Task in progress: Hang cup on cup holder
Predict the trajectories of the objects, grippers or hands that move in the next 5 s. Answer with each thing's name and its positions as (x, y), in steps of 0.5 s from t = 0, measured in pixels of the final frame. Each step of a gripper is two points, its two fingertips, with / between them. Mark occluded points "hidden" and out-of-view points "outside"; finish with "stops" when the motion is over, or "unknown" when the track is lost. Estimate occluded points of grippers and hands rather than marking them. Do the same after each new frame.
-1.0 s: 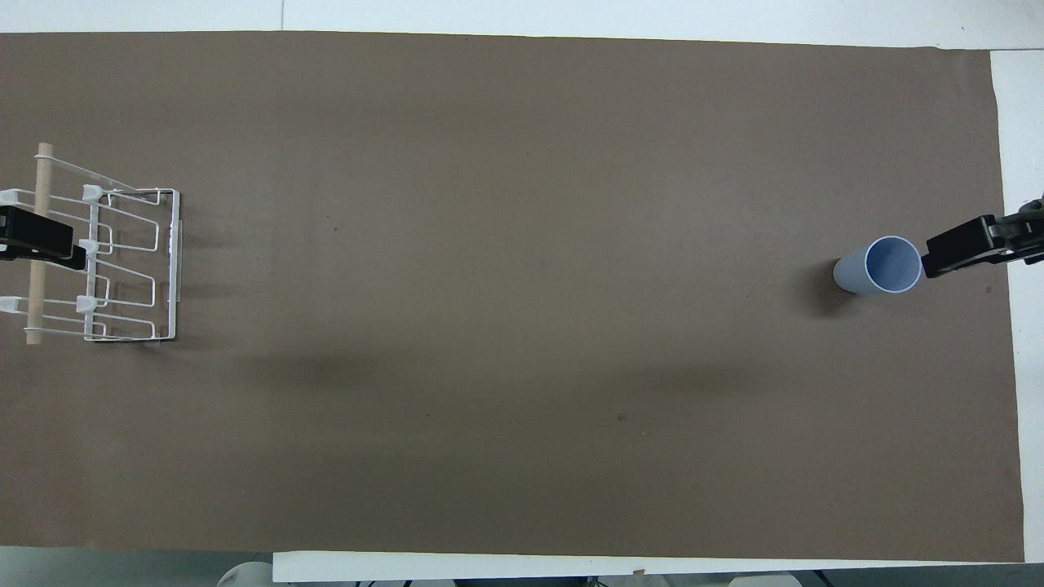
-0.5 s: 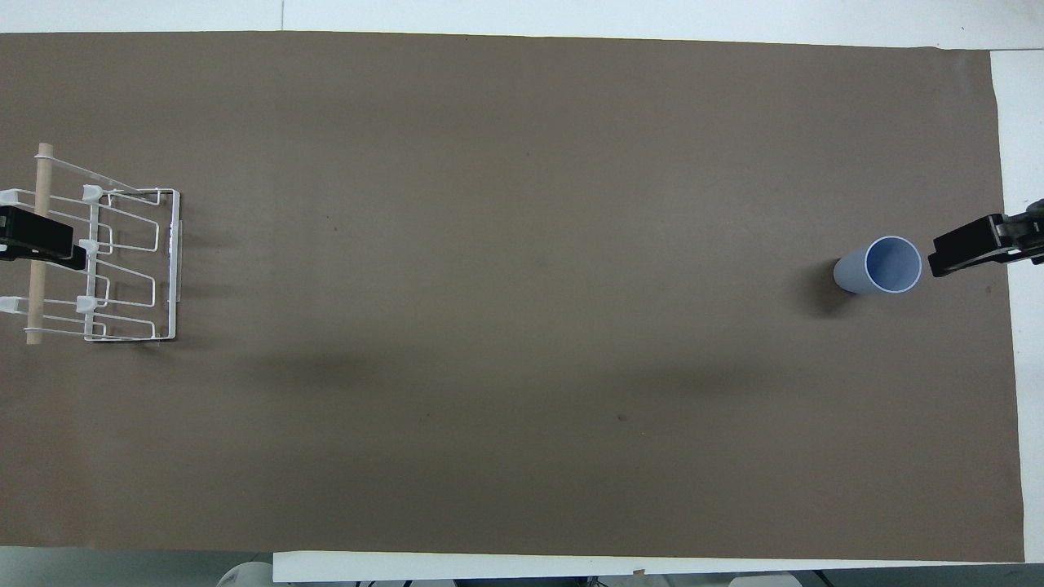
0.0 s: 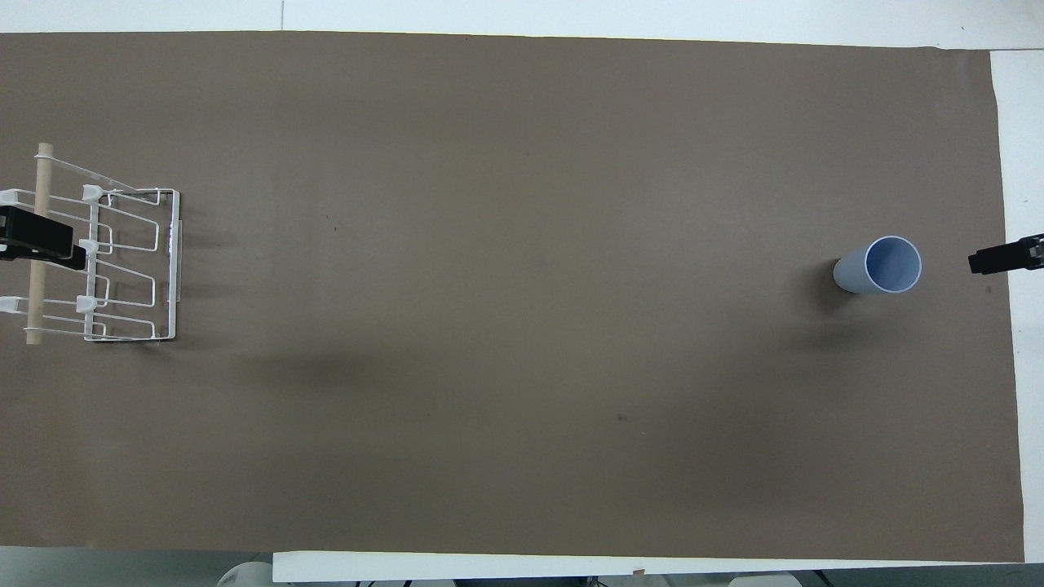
light blue cup: (878, 266) (878, 266) (878, 266) (878, 266) (892, 266) (801, 255) (650, 229) (491, 230) (420, 239) (429, 231) (424, 240)
robot's left gripper: (74, 258)/outside (74, 258)/outside (74, 258)/outside (87, 266)/(1, 273) (87, 258)/(0, 284) (156, 201)/(109, 276) (285, 196)/(274, 289) (358, 186)/(359, 280) (390, 188)/(391, 273) (405, 203)/(405, 266) (402, 210)/(400, 272)
robot's right gripper: outside/(974, 265) (978, 263)/(916, 275) (956, 255)/(900, 265) (920, 262)/(891, 267) (909, 262)/(907, 263) (825, 274)/(824, 274) (660, 239)/(659, 238) (498, 245)/(497, 244) (448, 255)/(446, 253) (456, 248)/(454, 246) (473, 251)/(454, 229)

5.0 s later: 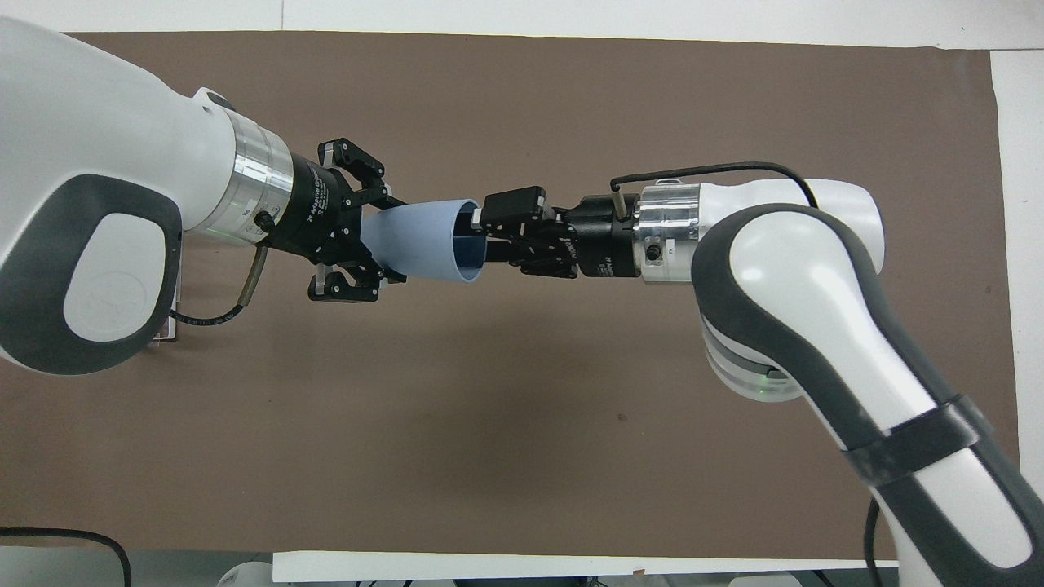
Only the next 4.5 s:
light blue cup: (424, 240) (289, 225) hidden hidden (39, 150) (42, 152) hidden (108, 194) (120, 202) (120, 207)
robot's left gripper: (402, 210)/(400, 272) (243, 191)/(241, 248) (98, 164)/(80, 219) (49, 133)/(26, 187) (39, 126)/(19, 177) (50, 126)/(31, 177) (42, 119)/(21, 186) (2, 116)/outside (37, 157)/outside (59, 229)/outside
robot's right gripper: (473, 251)/(454, 229) (708, 203)/(695, 160) (889, 215)/(827, 208) outside/(955, 261) (1042, 253)/(944, 261) outside/(959, 260) outside/(963, 254) outside/(965, 255) stops

